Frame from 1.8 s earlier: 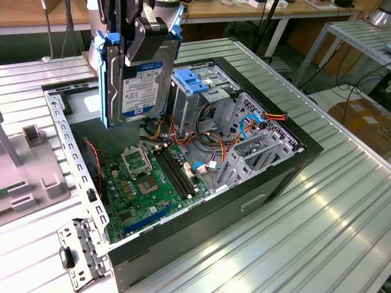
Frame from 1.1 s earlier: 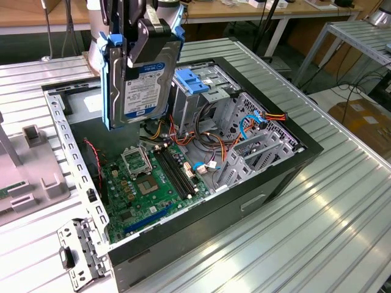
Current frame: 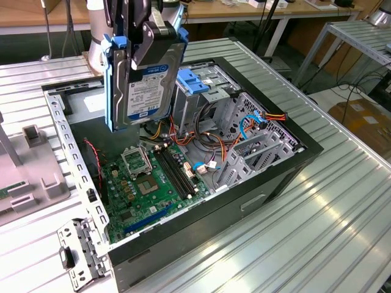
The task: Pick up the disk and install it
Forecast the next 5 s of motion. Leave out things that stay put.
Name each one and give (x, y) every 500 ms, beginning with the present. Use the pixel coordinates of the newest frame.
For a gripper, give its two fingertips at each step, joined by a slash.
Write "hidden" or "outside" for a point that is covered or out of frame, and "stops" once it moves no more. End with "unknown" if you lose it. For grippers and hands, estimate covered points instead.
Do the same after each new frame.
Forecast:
hard disk in blue caddy: (144, 84) (146, 85) (149, 86) (150, 86) (152, 87) (154, 88) (156, 89) (159, 89) (161, 91) (162, 91) (165, 92)
gripper: (126, 68)/(135, 81) (129, 70)/(138, 83) (131, 71)/(140, 84) (133, 72)/(142, 85) (135, 73)/(144, 86) (137, 74)/(146, 87) (139, 75)/(149, 88) (142, 76)/(151, 89) (144, 77)/(154, 90) (146, 77)/(156, 90) (149, 78)/(158, 91)

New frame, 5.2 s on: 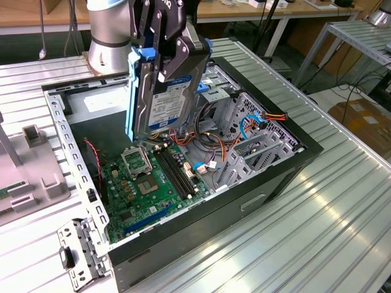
hard disk in blue caddy: (166, 93) (168, 94) (170, 94) (173, 95) (175, 96) (177, 97) (179, 98) (182, 99) (185, 100) (188, 101) (191, 102)
gripper: (149, 79)/(159, 92) (152, 79)/(161, 92) (154, 80)/(164, 93) (156, 81)/(166, 94) (159, 82)/(169, 95) (161, 83)/(171, 96) (163, 84)/(173, 97) (166, 84)/(176, 98) (170, 85)/(180, 98) (172, 86)/(182, 99) (175, 87)/(185, 100)

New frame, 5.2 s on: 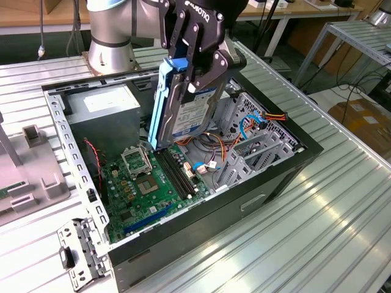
hard disk in blue caddy: (192, 103) (206, 107) (218, 110) (221, 112) (224, 113) (226, 113) (228, 114) (231, 115) (233, 116) (236, 116) (238, 117)
gripper: (176, 87)/(187, 101) (180, 88)/(190, 102) (203, 95)/(214, 109) (206, 97)/(217, 110) (209, 98)/(220, 111) (211, 98)/(222, 112) (213, 99)/(225, 113) (215, 100)/(227, 113) (219, 101)/(230, 114) (222, 102)/(234, 115) (224, 102)/(236, 116)

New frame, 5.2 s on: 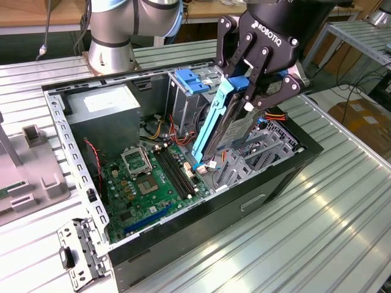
hard disk in blue caddy: (239, 117) (242, 118) (245, 118) (248, 119) (250, 119) (253, 120) (255, 121) (257, 121) (261, 121) (265, 121) (269, 120)
gripper: (226, 103)/(238, 116) (229, 103)/(241, 117) (232, 104)/(244, 117) (234, 104)/(247, 118) (237, 105)/(249, 119) (240, 106)/(252, 119) (243, 106)/(255, 120) (246, 107)/(258, 120) (250, 107)/(262, 120) (256, 107)/(268, 120) (261, 106)/(274, 119)

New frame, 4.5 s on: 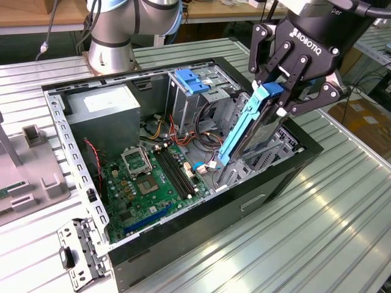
hard disk in blue caddy: (265, 121) (269, 120) (272, 119) (275, 117) (276, 116) (276, 114) (278, 113) (281, 111) (284, 110) (287, 109) (290, 108)
gripper: (256, 107)/(268, 120) (261, 106)/(274, 119) (266, 105)/(278, 118) (270, 103)/(282, 116) (272, 100)/(285, 112) (272, 99)/(285, 112) (274, 99)/(287, 111) (277, 98)/(290, 110) (280, 97)/(293, 109) (284, 96)/(296, 108) (287, 94)/(300, 107)

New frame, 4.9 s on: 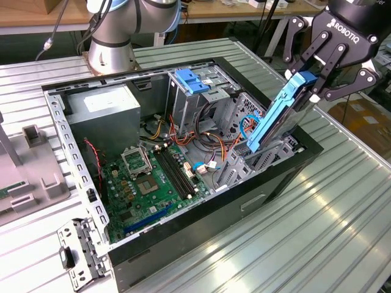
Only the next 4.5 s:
hard disk in blue caddy: (289, 109) (292, 108) (294, 107) (297, 106) (300, 105) (303, 104) (306, 103) (308, 103) (310, 102) (312, 101)
gripper: (287, 95)/(299, 107) (290, 94)/(302, 106) (292, 93)/(305, 105) (296, 92)/(308, 104) (299, 91)/(312, 102) (303, 90)/(316, 101) (306, 89)/(319, 100) (309, 88)/(322, 99) (313, 87)/(325, 98) (315, 86)/(328, 97)

